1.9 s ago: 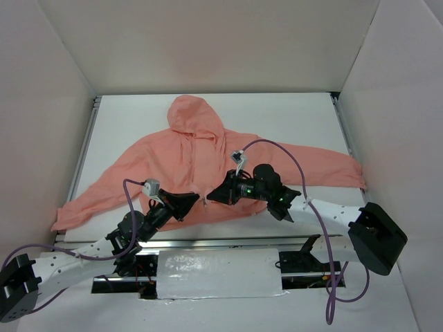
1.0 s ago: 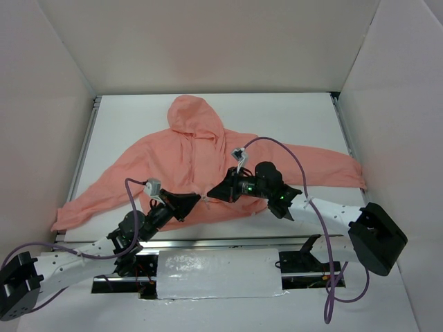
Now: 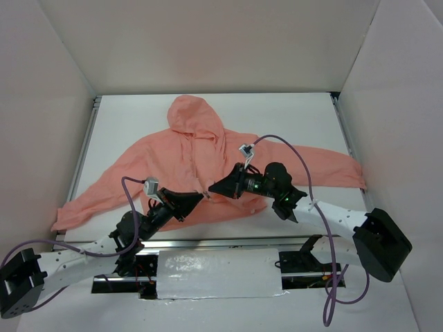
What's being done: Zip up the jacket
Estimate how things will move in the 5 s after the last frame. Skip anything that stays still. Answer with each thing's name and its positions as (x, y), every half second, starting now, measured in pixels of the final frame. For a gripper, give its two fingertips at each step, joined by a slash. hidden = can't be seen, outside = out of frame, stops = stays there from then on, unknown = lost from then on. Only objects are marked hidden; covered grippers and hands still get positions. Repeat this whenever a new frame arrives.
robot's left gripper: (202, 194)/(202, 194) (204, 194)/(204, 194) (207, 198)/(207, 198) (210, 203)/(210, 203) (210, 206)/(210, 206) stops
robot's right gripper: (209, 187)/(209, 187) (209, 185)/(209, 185) (211, 187)/(211, 187) (213, 197)/(213, 197) (214, 203)/(214, 203) (213, 204)/(214, 204) (214, 205)/(216, 204) (213, 203)/(221, 202) (215, 197)/(226, 194) (221, 220)/(228, 215) (216, 218)/(221, 212)

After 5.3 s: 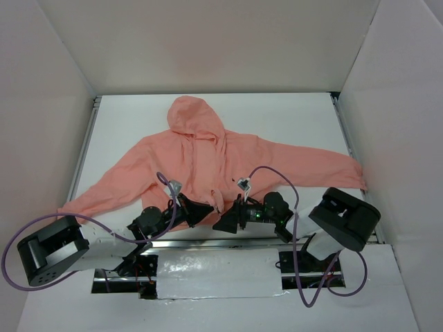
robot's right gripper: (212, 226)/(217, 220) (213, 227)/(217, 222) (213, 224)/(215, 221) (213, 220)/(213, 220) (210, 215)/(210, 215) (210, 208)/(210, 208) (213, 200)/(213, 200) (211, 199)/(211, 199) (214, 197)/(214, 197) (215, 204)/(215, 204) (214, 207)/(214, 207)

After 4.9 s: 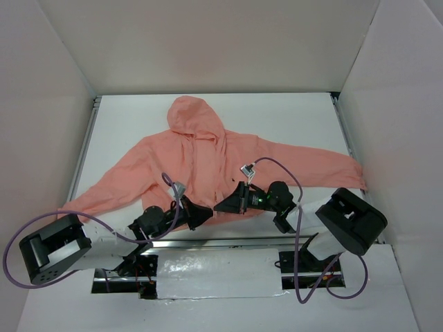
salmon pink hooded jacket: (206, 172) (206, 172) (206, 173) (207, 174) (207, 177) (209, 180) (211, 172) (215, 156) stops
robot's left gripper: (214, 210)/(214, 210) (218, 218)/(218, 218) (221, 216)/(221, 216) (220, 221)/(220, 221) (221, 227)/(221, 227) (220, 223)/(220, 223) (217, 221)/(217, 221) (213, 207)/(213, 207) (197, 213)/(213, 220) (151, 177)/(174, 169) (88, 186)/(113, 172)
robot's right gripper: (214, 207)/(214, 207) (213, 209)/(213, 209) (215, 205)/(215, 205) (215, 210)/(215, 210) (212, 184)/(212, 184) (206, 160)/(206, 160) (210, 92)/(210, 92) (218, 52)/(218, 52) (226, 43)/(237, 46) (261, 62)/(280, 66) (310, 151)/(332, 155)

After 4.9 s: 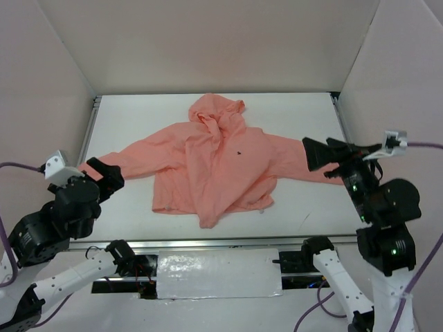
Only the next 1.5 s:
robot's left gripper: (93, 180)/(118, 166) (91, 188)/(117, 176) (93, 189)/(118, 178) (94, 189)/(119, 179)
robot's right gripper: (305, 135)/(327, 137) (312, 168)/(335, 173) (307, 172)/(330, 177) (307, 172)/(330, 177)

